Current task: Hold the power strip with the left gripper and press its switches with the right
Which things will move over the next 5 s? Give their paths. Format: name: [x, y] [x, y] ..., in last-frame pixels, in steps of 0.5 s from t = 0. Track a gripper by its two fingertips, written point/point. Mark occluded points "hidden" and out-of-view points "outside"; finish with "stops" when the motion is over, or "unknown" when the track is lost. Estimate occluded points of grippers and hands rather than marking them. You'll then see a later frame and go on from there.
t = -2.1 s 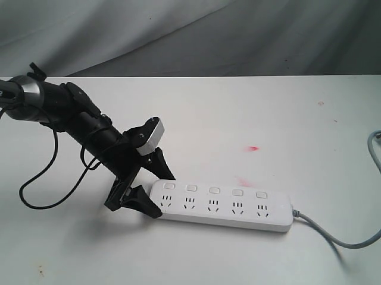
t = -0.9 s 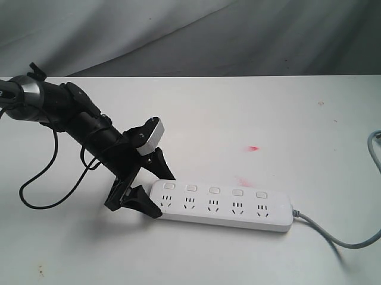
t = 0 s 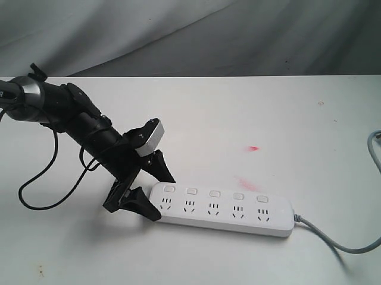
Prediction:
robot's left gripper: [174, 187]/[160, 218] [167, 186]/[152, 222] [159, 133]/[154, 171] [138, 61]/[138, 62] outside outside outside outside outside outside outside

